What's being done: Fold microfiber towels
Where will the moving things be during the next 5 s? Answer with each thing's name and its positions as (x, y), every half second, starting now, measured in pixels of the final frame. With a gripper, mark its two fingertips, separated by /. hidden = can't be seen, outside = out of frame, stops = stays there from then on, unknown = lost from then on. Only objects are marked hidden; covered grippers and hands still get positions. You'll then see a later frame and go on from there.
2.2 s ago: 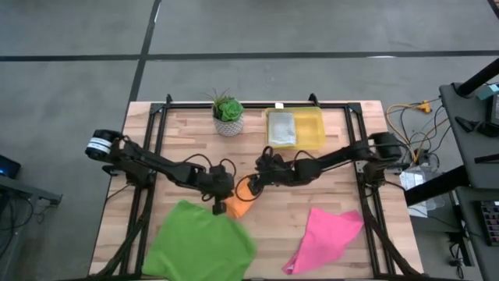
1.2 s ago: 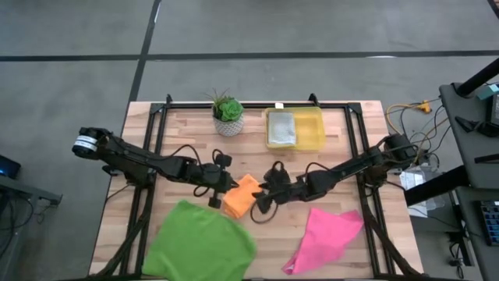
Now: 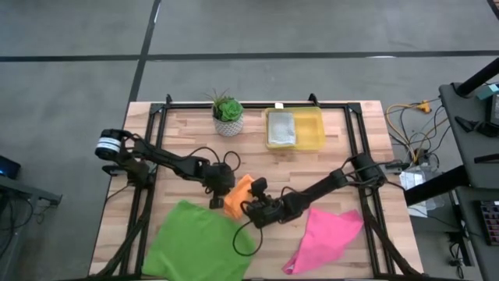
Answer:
orange towel: (242, 197) (241, 199) (247, 193) (266, 154) (283, 125) (294, 126) (300, 130) stops
robot's left gripper: (230, 195)/(230, 195) (232, 198)/(232, 198) (220, 179)/(220, 179) (221, 168)/(221, 168) (225, 175)/(225, 175) stops
robot's right gripper: (252, 199)/(250, 190) (250, 198)/(249, 197) (257, 180)/(257, 180) (280, 143)/(280, 143) (296, 121)/(296, 121) (308, 111)/(308, 111) (305, 137)/(306, 135) (300, 128)/(304, 123) (295, 137)/(295, 136) (287, 131)/(287, 131) (304, 129)/(304, 129)

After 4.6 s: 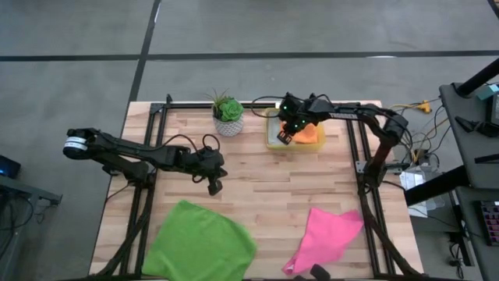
robot's right gripper: (286, 131)/(286, 131) (306, 127)/(306, 127) (305, 125)/(305, 125) (302, 144)/(302, 144) (300, 135)/(300, 135) (303, 127)/(303, 127) (299, 129)/(299, 129) (289, 130)/(289, 130) (288, 120)/(288, 120) (297, 118)/(297, 118) (292, 122)/(292, 122)

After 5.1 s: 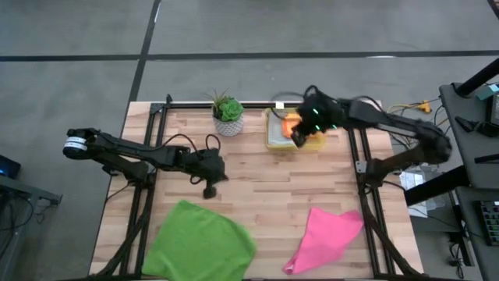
green towel: (200, 247) (201, 247) (213, 235) (227, 212) (230, 208) (230, 209) stops
robot's left gripper: (228, 178)/(228, 178) (207, 210)/(207, 210) (227, 204)/(227, 204) (242, 167)/(242, 167) (219, 176)/(219, 176) (214, 179)/(214, 179) stops
robot's right gripper: (292, 129)/(292, 129) (300, 167)/(300, 167) (281, 202)/(281, 202) (272, 204)/(272, 204) (269, 190)/(272, 189) (262, 197)/(263, 196) (266, 219)/(265, 215) (261, 209)/(263, 198) (264, 215)/(266, 206) (263, 227)/(263, 219) (262, 226)/(262, 221)

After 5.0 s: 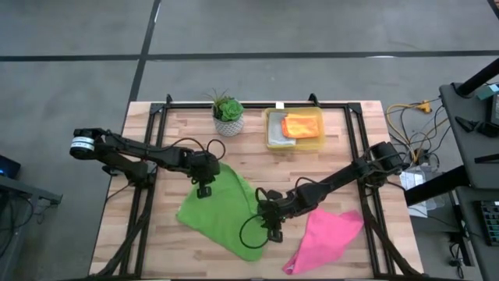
green towel: (228, 212) (228, 212) (228, 212) (229, 211) (233, 207) (242, 199) (242, 199) (244, 201) stops
robot's left gripper: (215, 180)/(215, 180) (215, 180)/(215, 180) (215, 180)/(215, 180) (215, 180)/(215, 180) (215, 179)/(215, 179) (204, 167)/(204, 167) (204, 168)/(204, 168) (221, 177)/(221, 177) (232, 188)/(232, 188) (237, 181)/(237, 181) (244, 184)/(244, 187)
robot's right gripper: (262, 226)/(262, 221) (261, 215)/(262, 211) (261, 219)/(262, 215) (261, 218)/(261, 218) (285, 187)/(285, 187) (291, 176)/(292, 175) (274, 202)/(276, 199) (279, 204)/(279, 203) stops

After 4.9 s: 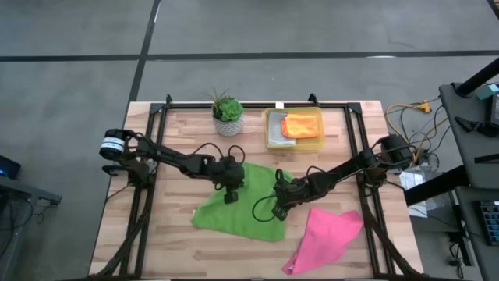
green towel: (246, 203) (246, 203) (246, 203) (243, 202) (241, 200) (240, 196) (241, 196) (240, 194) (239, 193) stops
robot's left gripper: (243, 184)/(244, 185) (242, 180)/(244, 187) (242, 188)/(242, 189) (215, 165)/(215, 165) (200, 158)/(200, 158) (200, 156)/(204, 162) (203, 176)/(204, 180) (201, 181)/(201, 181) (196, 181)/(196, 181) (201, 180)/(202, 185) (200, 179)/(201, 190)
robot's right gripper: (278, 205)/(278, 205) (278, 206)/(279, 205) (278, 206)/(279, 205) (282, 208)/(283, 208) (283, 208)/(283, 208) (281, 201)/(281, 200) (282, 184)/(283, 183) (287, 177)/(287, 177) (281, 189)/(282, 189) (275, 198)/(275, 197) (270, 207)/(271, 206)

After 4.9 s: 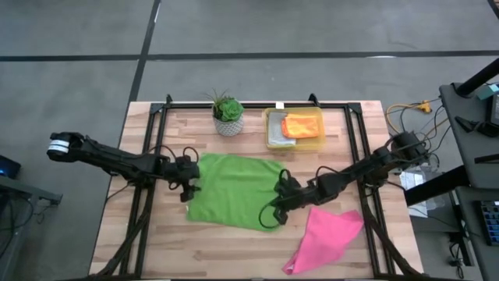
green towel: (237, 191) (237, 192) (238, 192) (237, 194) (236, 195) (235, 195) (236, 201) (239, 201) (241, 201) stops
robot's left gripper: (199, 177)/(201, 188) (206, 177)/(207, 188) (195, 217)/(186, 228) (189, 217)/(184, 223) (189, 222)/(189, 222) (190, 222)/(189, 222) (189, 231)/(189, 231) (192, 226)/(192, 226) (197, 203)/(197, 203) (199, 194)/(199, 194) (199, 191)/(199, 191)
robot's right gripper: (270, 203)/(270, 203) (273, 214)/(273, 213) (280, 215)/(280, 214) (281, 216)/(281, 215) (278, 228)/(276, 222) (277, 230)/(273, 223) (280, 228)/(280, 228) (288, 233)/(288, 233) (287, 210)/(287, 210) (285, 197)/(285, 197) (285, 190)/(285, 190)

